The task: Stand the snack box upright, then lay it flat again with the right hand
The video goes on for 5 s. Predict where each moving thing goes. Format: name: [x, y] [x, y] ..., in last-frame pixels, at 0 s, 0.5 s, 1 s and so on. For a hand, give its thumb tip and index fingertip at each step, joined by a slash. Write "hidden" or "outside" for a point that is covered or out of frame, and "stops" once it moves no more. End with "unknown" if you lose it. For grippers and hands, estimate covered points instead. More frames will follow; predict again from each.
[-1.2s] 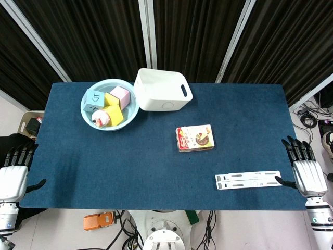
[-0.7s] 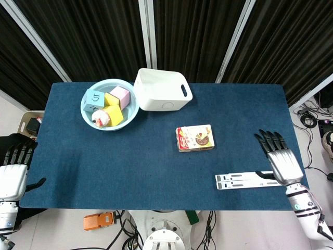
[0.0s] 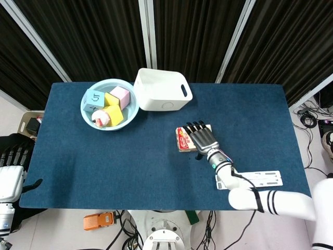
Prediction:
left robot hand: [42, 180]/[28, 149] [40, 182]/[26, 152] [41, 181]/[27, 151] [43, 180]/[31, 148] [46, 179]/[37, 144] [47, 178]/[38, 142] [48, 176]/[40, 140] [50, 175]/[43, 139] [48, 177]/[42, 141] [47, 178]/[39, 142] [48, 178]/[40, 143]
right robot hand: [196, 158]/[183, 127] [186, 153]/[176, 125] [186, 148]/[181, 121] [189, 144]/[190, 118] [195, 142]/[200, 116] [194, 148]/[200, 120] [204, 153]/[210, 119] [213, 156]/[216, 118] [202, 153]/[204, 117] [194, 150]/[196, 119] [190, 144]/[192, 117]

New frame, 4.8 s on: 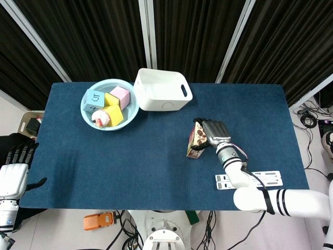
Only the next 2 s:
snack box: [198, 140] [185, 130] [183, 137] [186, 141] [189, 142]
left robot hand: [46, 179]/[38, 143] [50, 178]/[42, 142] [51, 177]/[44, 142] [54, 176]/[47, 141] [55, 175]/[49, 140]
right robot hand: [191, 147]/[194, 121] [188, 140]/[190, 111] [188, 145]/[189, 119] [198, 152]/[197, 125] [208, 158]/[205, 127]

